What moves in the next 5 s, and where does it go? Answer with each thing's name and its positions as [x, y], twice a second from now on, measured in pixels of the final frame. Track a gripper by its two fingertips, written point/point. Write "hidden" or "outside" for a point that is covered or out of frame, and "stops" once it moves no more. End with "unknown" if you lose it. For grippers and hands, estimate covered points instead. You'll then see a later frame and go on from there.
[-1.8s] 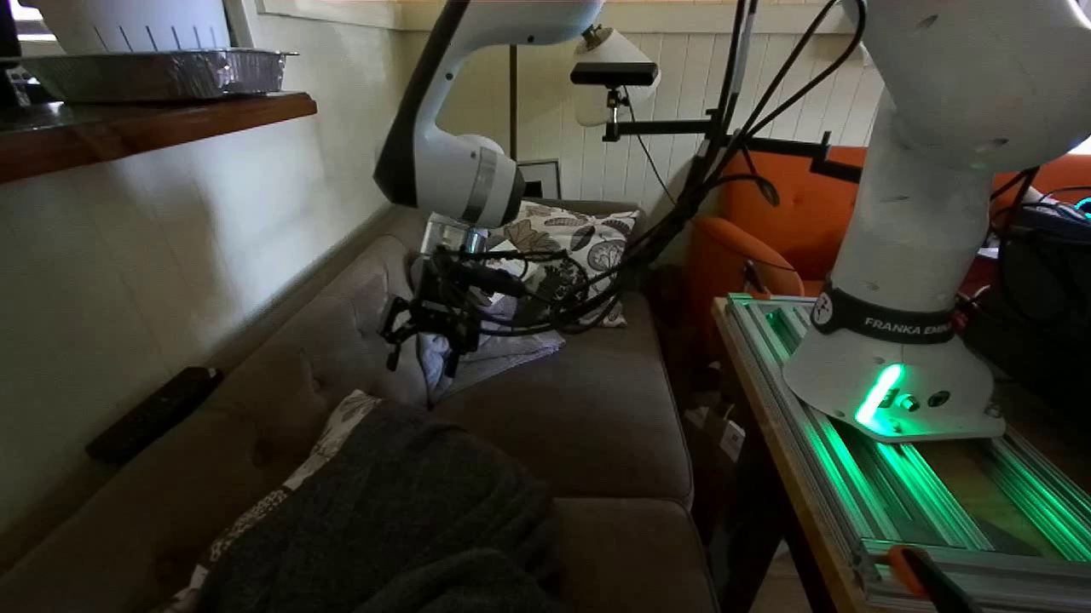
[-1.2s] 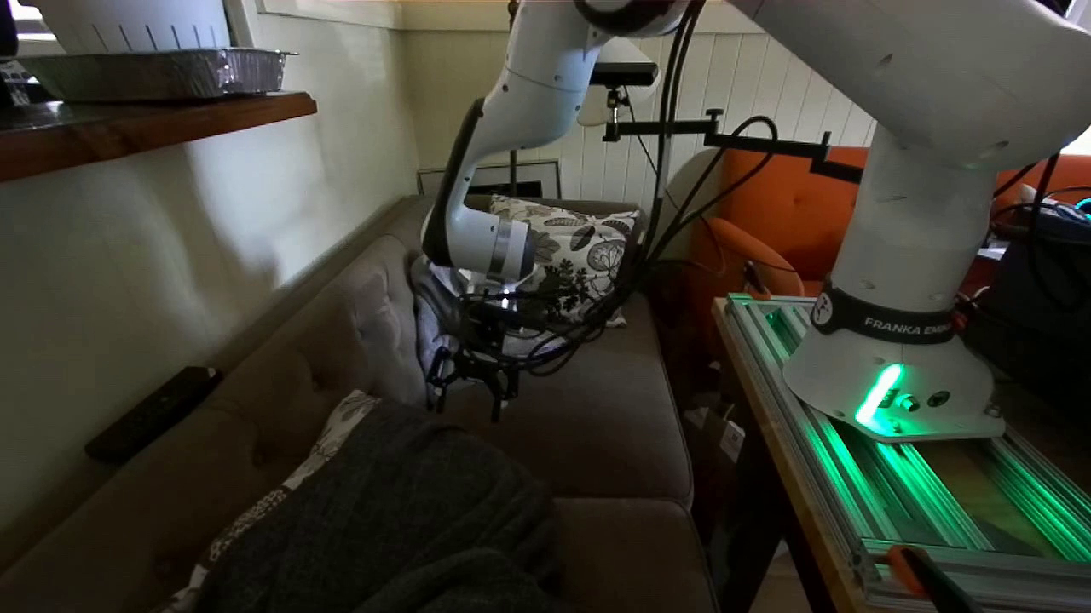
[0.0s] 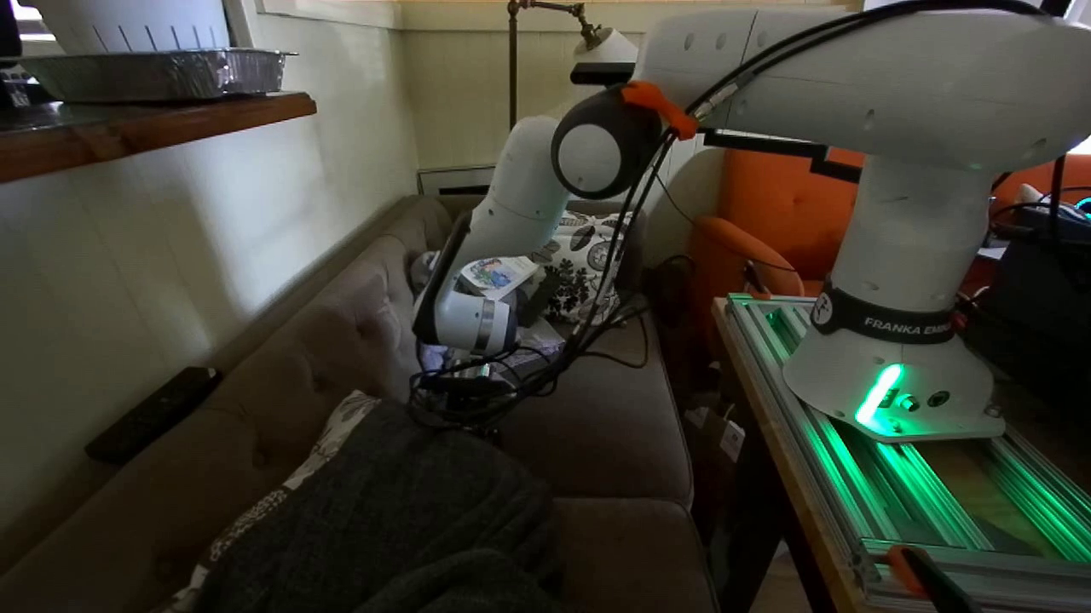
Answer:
gripper: [482, 488]/[434, 484] [477, 504]/[442, 504] [466, 495]/[458, 495] [462, 477]/[459, 477] [485, 426]/[483, 425] [491, 376]/[490, 375] [503, 394]/[491, 389] [502, 413]/[465, 401] [510, 443]/[464, 434] [500, 475]/[452, 471] [486, 498]/[454, 496]

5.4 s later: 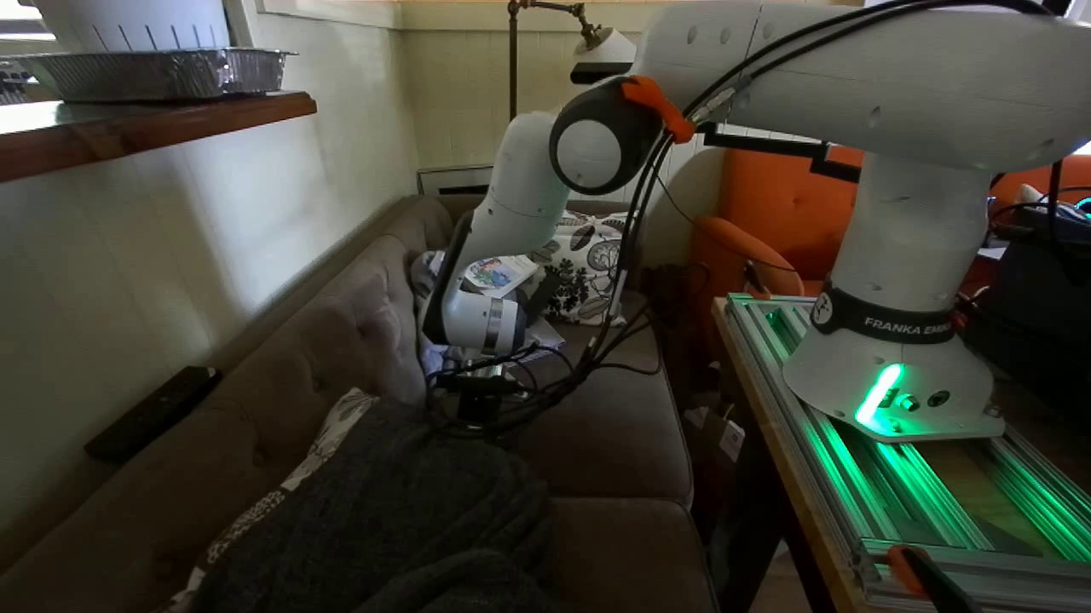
gripper: [476, 496]/[466, 495] [476, 486]/[474, 486] [480, 475]/[478, 474] [478, 477]/[476, 477] [479, 477]/[477, 477] [500, 446]/[498, 446] [517, 421]/[515, 420] [519, 439]/[500, 432] [506, 457]/[468, 447] [496, 467]/[456, 459] [488, 473]/[451, 463]

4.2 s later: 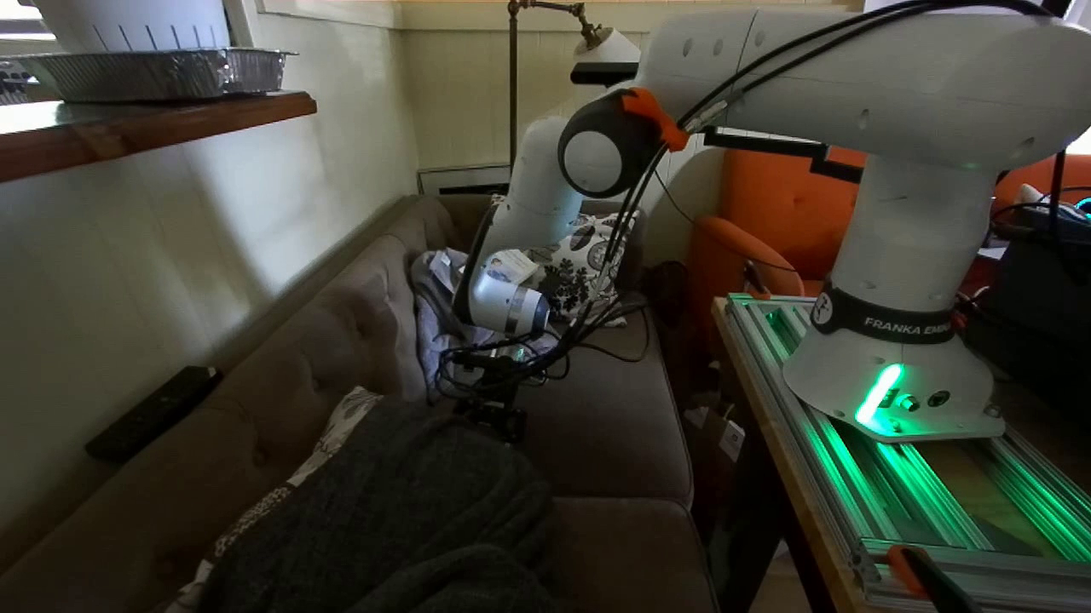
dark grey blanket: [394, 524] [394, 524] [394, 524] [394, 524] [394, 524] [395, 524] [398, 519] [401, 516] [405, 515] [416, 507] [426, 501]
gripper: [501, 462]/[462, 453] [492, 469]/[454, 460] [488, 478]/[452, 468] [482, 482]/[467, 478] [477, 478]/[476, 478] [494, 449]/[493, 449] [506, 425]/[505, 425] [510, 412]/[509, 411] [537, 417]/[535, 416] [557, 391]/[556, 391] [573, 355]/[572, 354]

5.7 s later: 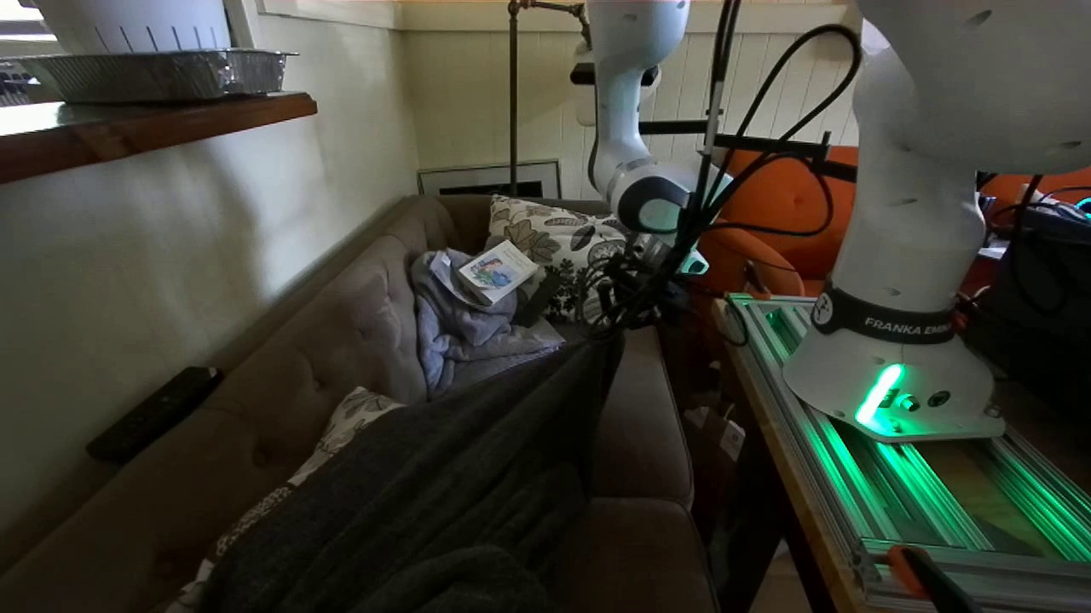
dark grey blanket: [442, 495] [473, 479] [464, 468] [454, 470] [443, 478] [428, 486] [401, 497] [406, 490] [414, 507] [421, 514] [427, 507]
gripper: [609, 336]/[607, 335] [618, 269]/[616, 268] [577, 246]/[576, 245] [568, 247]/[567, 246] [486, 262]/[484, 261] [416, 297]/[414, 296] [390, 387]/[388, 387] [387, 377]/[385, 377] [385, 384]/[385, 386] [438, 394]/[440, 398] [431, 375]/[432, 379]

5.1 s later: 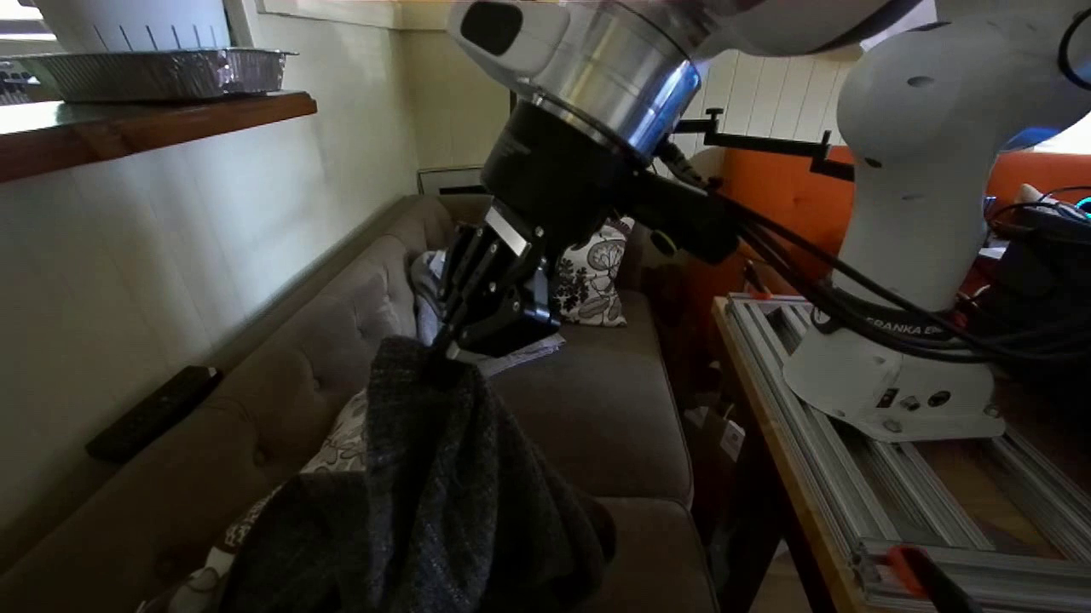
dark grey blanket: [428, 506] [394, 474] [315, 431] [251, 404] [245, 409] [235, 424] [212, 471] [199, 549] [174, 565] hidden hidden
gripper: [432, 376]/[434, 379] [349, 319]/[351, 323] [191, 202]/[192, 206] [134, 192]/[137, 196] [123, 196]/[127, 200] [92, 202]/[95, 206] outside outside outside outside outside

